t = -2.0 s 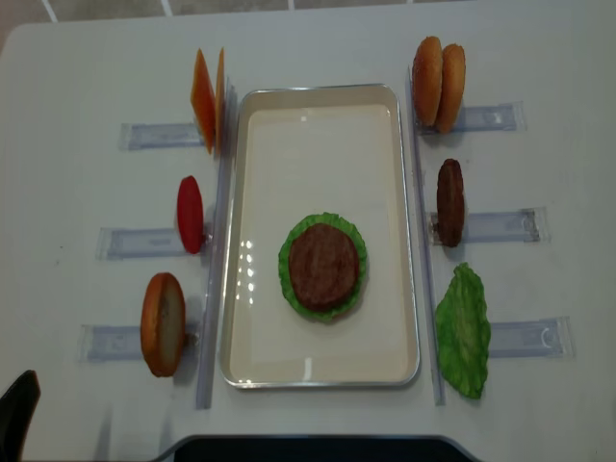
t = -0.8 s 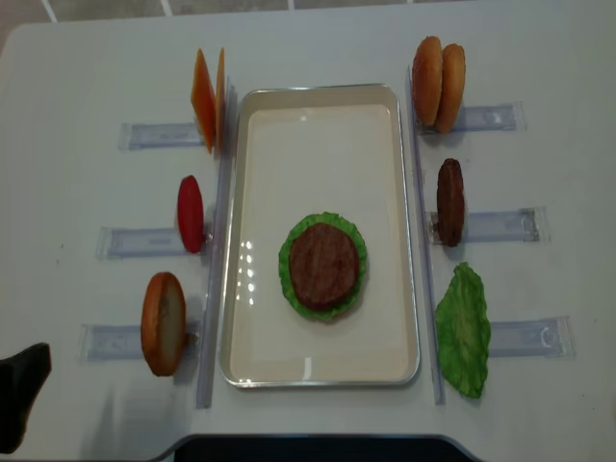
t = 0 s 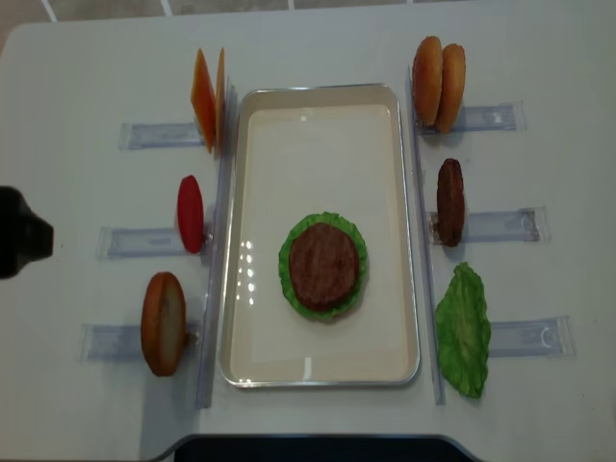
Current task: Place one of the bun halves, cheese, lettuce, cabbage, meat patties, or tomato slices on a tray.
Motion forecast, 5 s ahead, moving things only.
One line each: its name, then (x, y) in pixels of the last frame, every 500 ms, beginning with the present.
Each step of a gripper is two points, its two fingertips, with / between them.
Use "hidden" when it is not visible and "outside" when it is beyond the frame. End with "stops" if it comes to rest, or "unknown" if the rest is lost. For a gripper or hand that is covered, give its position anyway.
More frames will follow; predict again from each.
black robot gripper: (13, 271)/(51, 252) (8, 138)/(71, 138) (39, 60)/(98, 53) (69, 39)/(121, 34) (90, 55)/(140, 49) (137, 54)/(187, 50) (173, 59)/(223, 55) (192, 66)/(242, 63) (205, 82)/(252, 78) (206, 92)/(248, 90) (206, 96)/(234, 95)

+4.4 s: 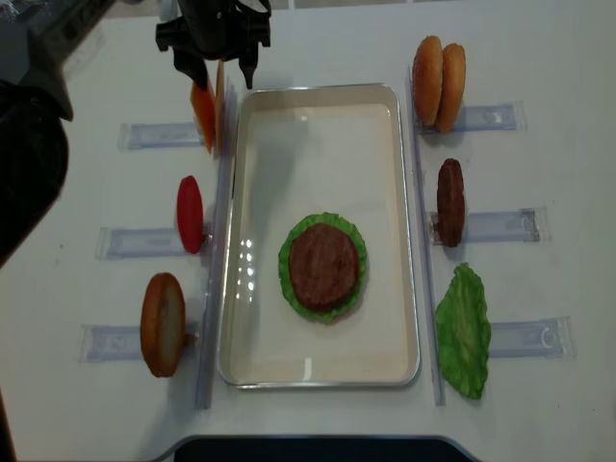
orange cheese slice: (219, 102) (217, 103) (215, 104) (213, 102) (224, 88) (235, 74) (249, 116) (262, 160) (301, 179) (314, 209) (320, 230)
black robot gripper: (206, 91)/(250, 90) (206, 95)/(236, 95) (206, 99)/(222, 100) (205, 97)/(214, 98) (217, 83)/(224, 84) (229, 68)/(235, 69) (241, 114)/(248, 114) (254, 163)/(260, 161) (292, 181)/(299, 179) (305, 211)/(312, 209) (311, 231)/(318, 228)

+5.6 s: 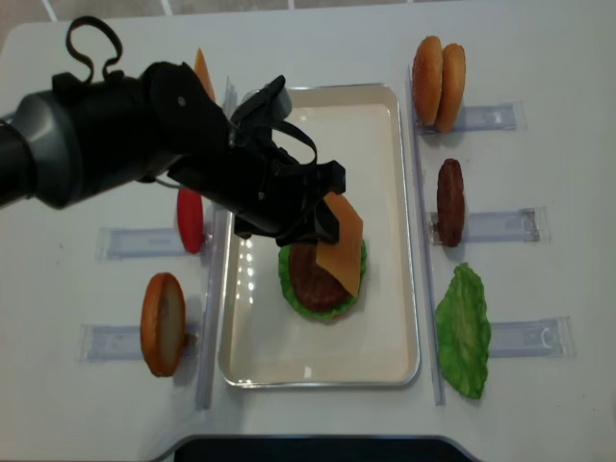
orange cheese slice: (340, 242) (339, 243) (337, 246) (335, 248) (333, 251) (332, 253) (330, 255) (328, 256) (325, 258) stops
black robot gripper: (331, 243)/(338, 240) (331, 244)/(338, 242) (329, 246)/(336, 244) (326, 248)/(333, 245) (324, 250)/(330, 247) (321, 252)/(328, 249) (319, 255)/(325, 252) (316, 255)/(325, 254) (302, 258)/(322, 255) (280, 265)/(318, 259) (259, 259)/(304, 258)

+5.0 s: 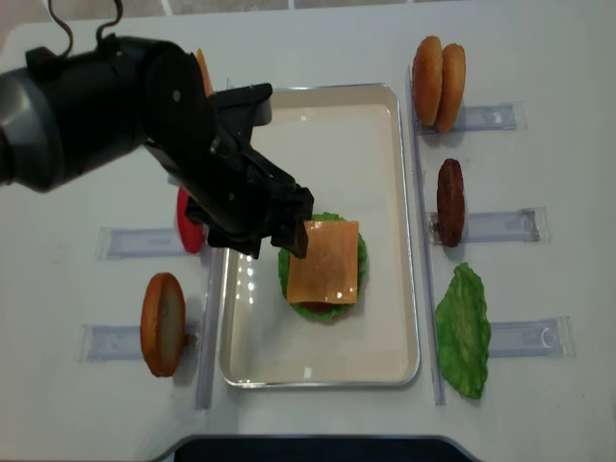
black robot gripper: (257, 258)/(303, 258) (213, 237)/(270, 247) (202, 189)/(260, 200) (158, 163)/(216, 170) (100, 162)/(159, 165) (63, 193)/(122, 196) (36, 284)/(86, 270) (9, 384)/(50, 349) (0, 406)/(27, 375) (0, 390)/(19, 373) (0, 381)/(21, 374)

